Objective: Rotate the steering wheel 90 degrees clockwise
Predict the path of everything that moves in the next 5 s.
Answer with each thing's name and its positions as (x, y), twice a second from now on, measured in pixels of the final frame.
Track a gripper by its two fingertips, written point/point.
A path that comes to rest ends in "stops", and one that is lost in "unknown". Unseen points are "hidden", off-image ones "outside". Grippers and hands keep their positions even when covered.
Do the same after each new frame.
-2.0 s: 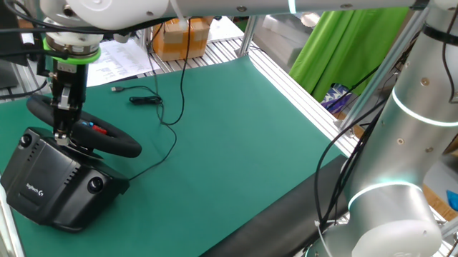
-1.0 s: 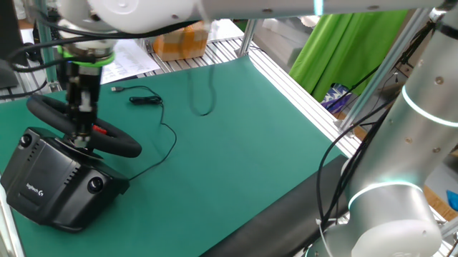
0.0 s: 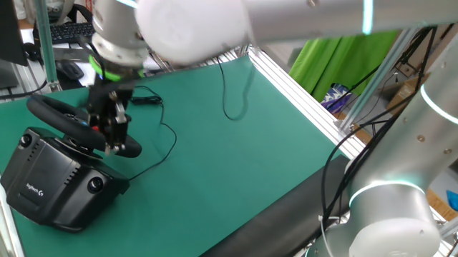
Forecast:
gripper: (93, 127)/(107, 153) (99, 135)/(107, 158) (103, 144)/(104, 155) (97, 142)/(97, 153) (90, 140)/(90, 151) (80, 135)/(78, 146) (68, 127)/(65, 138) (62, 121)/(58, 132) (59, 122)/(57, 130) (61, 117)/(60, 134) (61, 114)/(56, 145)

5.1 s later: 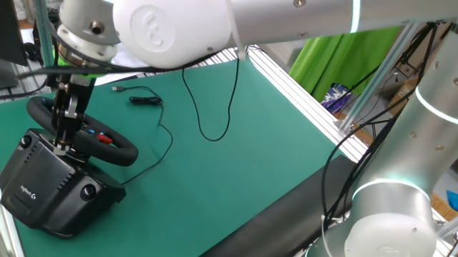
gripper: (63, 117)/(59, 152) (62, 122)/(58, 153) (60, 128)/(57, 150) (59, 130)/(55, 145) (56, 130)/(50, 142) (53, 130)/(47, 142) (51, 125)/(47, 148) (53, 114)/(58, 147) (62, 108)/(82, 139) (79, 111)/(105, 133) (96, 116)/(129, 131)

